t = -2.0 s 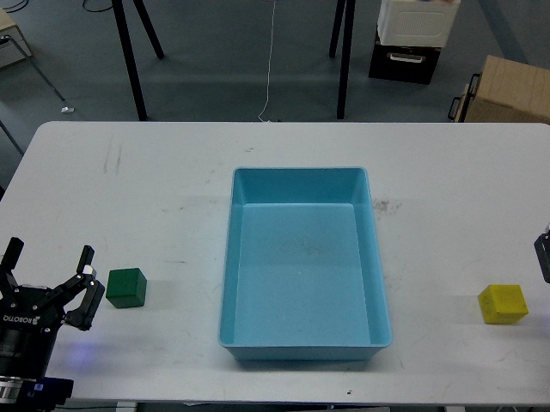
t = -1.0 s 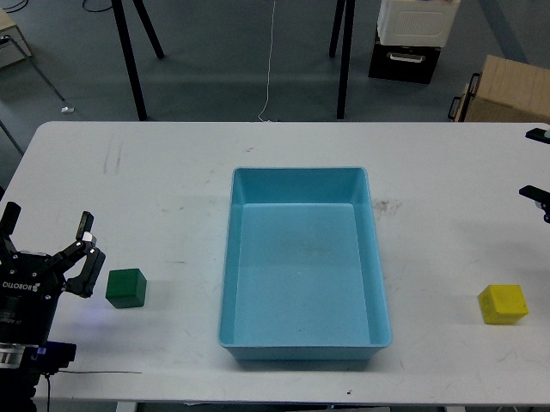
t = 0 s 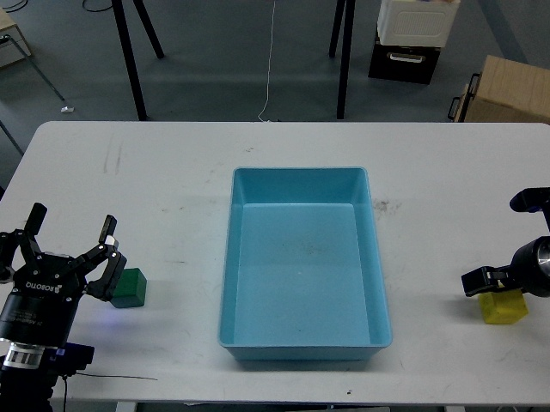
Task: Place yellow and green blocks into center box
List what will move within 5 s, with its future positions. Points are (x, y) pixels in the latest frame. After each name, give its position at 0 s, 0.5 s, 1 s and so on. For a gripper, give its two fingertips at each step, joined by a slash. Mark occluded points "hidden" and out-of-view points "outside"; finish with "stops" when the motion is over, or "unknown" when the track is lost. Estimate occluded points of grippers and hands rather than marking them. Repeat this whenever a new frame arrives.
yellow block: (503, 304) (503, 304) (458, 207) (309, 214) (307, 238) stops
robot's left gripper: (50, 205)/(115, 218) (58, 210)/(122, 224) (62, 210)/(125, 225) (63, 209)/(127, 225) (63, 210)/(127, 225) (66, 208)/(130, 225) (80, 204)/(142, 222) (80, 203)/(142, 221) (76, 204)/(138, 221) (51, 162)/(120, 182) outside
robot's right gripper: (463, 297)/(513, 295) (489, 313)/(491, 313) (461, 232)/(461, 232) (306, 219)/(309, 218) (283, 245)/(329, 231) (273, 109)/(318, 134) outside/(453, 31) outside outside/(525, 238) outside/(531, 237) outside/(534, 240)

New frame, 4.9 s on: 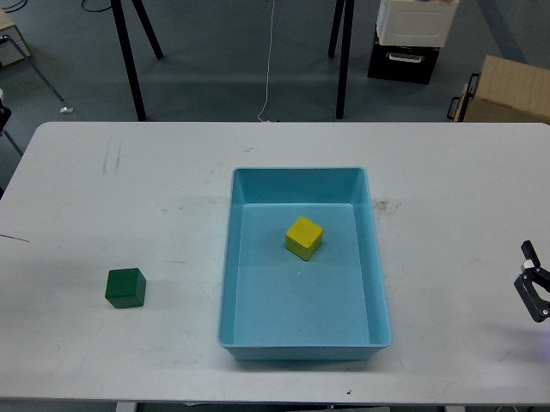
green block: (126, 288) (126, 288) (126, 288) (125, 288) (119, 288) (125, 282) (196, 251) (268, 220) (286, 215) (265, 242) (256, 259)
robot's left gripper: outside/(5, 79) outside/(119, 64) (222, 176)/(174, 192) (142, 256)/(90, 256) (126, 275)/(78, 277) (104, 277)/(104, 277) (171, 166)/(171, 166) (282, 199)/(282, 199) (293, 212)/(267, 203) (316, 208)/(271, 198) (360, 19)/(312, 56)
robot's right gripper: outside/(532, 241) outside/(537, 234) outside/(533, 236) outside/(528, 239) outside/(526, 240) outside/(526, 243) outside/(521, 247) outside/(520, 249) stops

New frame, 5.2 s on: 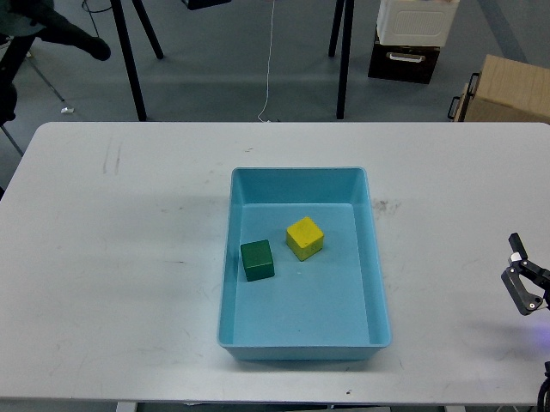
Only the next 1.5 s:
robot's left gripper: outside outside outside/(40, 168) (9, 242)/(82, 250)
robot's right gripper: outside/(521, 240) outside/(524, 210) outside/(540, 224) outside/(527, 243)

